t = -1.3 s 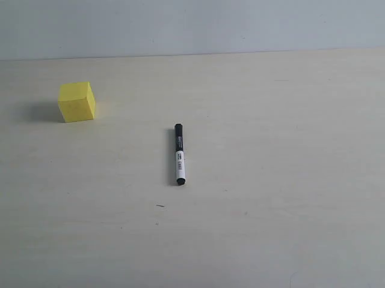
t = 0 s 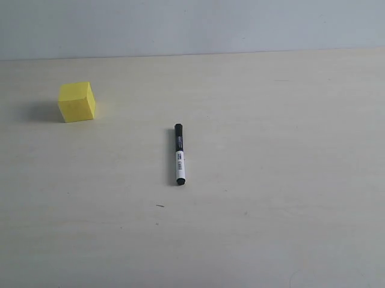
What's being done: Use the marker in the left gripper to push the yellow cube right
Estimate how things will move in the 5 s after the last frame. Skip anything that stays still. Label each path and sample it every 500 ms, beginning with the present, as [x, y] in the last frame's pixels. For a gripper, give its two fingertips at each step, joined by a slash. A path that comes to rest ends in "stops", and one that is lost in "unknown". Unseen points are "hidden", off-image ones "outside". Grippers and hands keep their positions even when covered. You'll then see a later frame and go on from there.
black and white marker: [180, 154] [180, 154] [180, 154] [180, 154] [177, 154] [173, 151] [138, 115] [90, 77] hidden [6, 108] [5, 101]
robot's left gripper: outside [73, 114]/[74, 114] [174, 131]/[174, 131] [165, 146]/[192, 150] [168, 161]/[183, 163] [169, 163]/[179, 165] [154, 104]/[165, 109] outside outside outside outside

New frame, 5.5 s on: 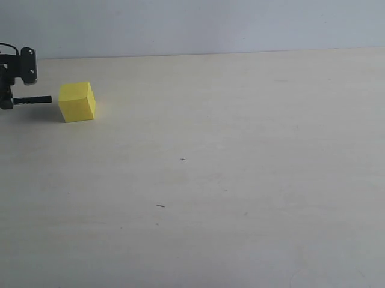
yellow cube: [76, 102] [100, 107] [115, 109] [121, 108] [139, 104] [156, 103] [163, 102] [170, 100] [176, 100] [181, 100] [186, 101]
black and white marker: [14, 101] [29, 102] [44, 109] [54, 114] [75, 107] [104, 105] [111, 100] [117, 96] [122, 95] [124, 98] [126, 101]
robot's left gripper: [11, 100]/[11, 108] [65, 96]/[64, 104] [18, 113]/[17, 121] [69, 117]/[69, 125] [50, 106]/[52, 114] [93, 109]/[93, 118] [108, 97]/[110, 106] [103, 97]/[104, 106] [131, 102]/[133, 110] [110, 98]/[110, 107] [123, 99]/[122, 108]

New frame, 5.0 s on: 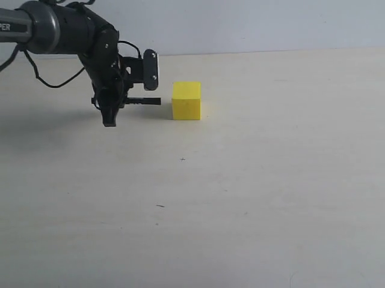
yellow cube: [186, 101] [199, 100] [211, 98] [211, 98] [222, 98] [233, 97] [243, 96] [253, 94] [258, 93] stops
black and white marker: [126, 101] [121, 104] [158, 101] [129, 99] [154, 99] [179, 99] [180, 98] [195, 97] [201, 98] [177, 104] [158, 124]
robot's left gripper: [123, 99]/[122, 108] [118, 102]/[117, 111] [151, 100]/[152, 109] [127, 97]/[128, 106] [180, 101]/[179, 110] [158, 97]/[158, 106] [163, 97]/[164, 106] [205, 95]/[207, 104] [186, 97]/[189, 106] [166, 100]/[170, 109] [139, 120]/[146, 130]

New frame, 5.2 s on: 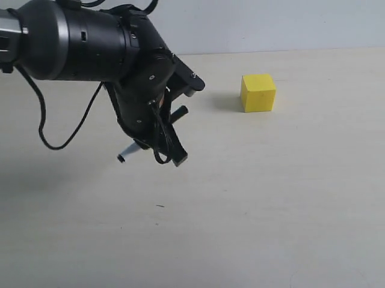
black and white marker: [153, 134] [177, 158] [183, 128] [181, 149] [180, 154] [179, 155] [176, 157] [171, 158] [177, 158] [182, 157] [180, 157]
robot's left gripper: [146, 140]/[154, 148] [172, 164]/[185, 165] [182, 138]/[194, 136] [181, 157]/[192, 155] [178, 163]/[189, 162] [178, 163]/[189, 161] [172, 167]/[188, 165] [166, 169]/[192, 167] [166, 159]/[192, 161] [154, 141]/[182, 145] [161, 129]/[194, 142]

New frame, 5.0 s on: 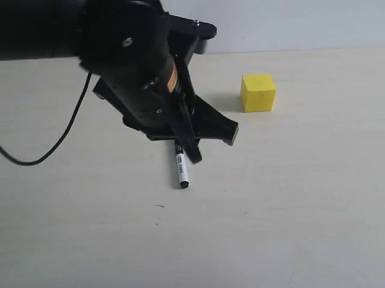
robot's left gripper: [161, 129]/[194, 142] [119, 164]/[119, 165] [109, 184]/[110, 184] [72, 135]/[72, 135] outside outside outside outside outside stops

